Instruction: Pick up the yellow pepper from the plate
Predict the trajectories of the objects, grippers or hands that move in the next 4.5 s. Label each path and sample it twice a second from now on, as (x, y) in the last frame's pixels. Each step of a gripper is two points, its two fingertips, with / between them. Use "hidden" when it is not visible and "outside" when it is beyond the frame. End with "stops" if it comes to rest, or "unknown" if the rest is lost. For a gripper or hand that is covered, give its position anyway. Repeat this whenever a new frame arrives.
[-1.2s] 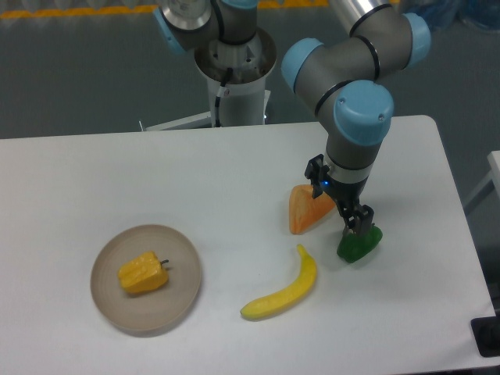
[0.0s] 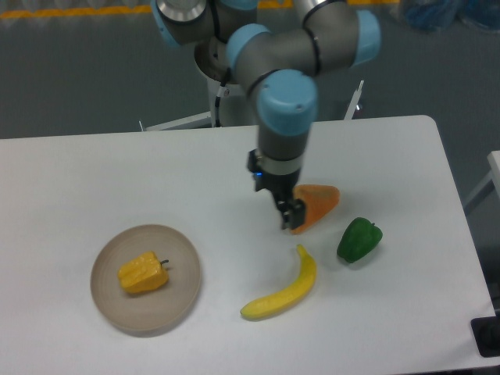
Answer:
yellow bell pepper: (143, 273) (143, 273) (143, 273) (143, 273) (143, 273) (157, 268) (199, 251) (241, 234) (294, 216) (323, 207)
gripper: (283, 225)/(259, 190) (215, 251)/(193, 217) (168, 269)/(150, 234) (156, 280)/(137, 247) (158, 286)/(138, 253) (152, 276)/(148, 269) (166, 265)/(162, 260) (231, 242)/(227, 238) (314, 213)/(309, 208) (335, 207)/(330, 202)

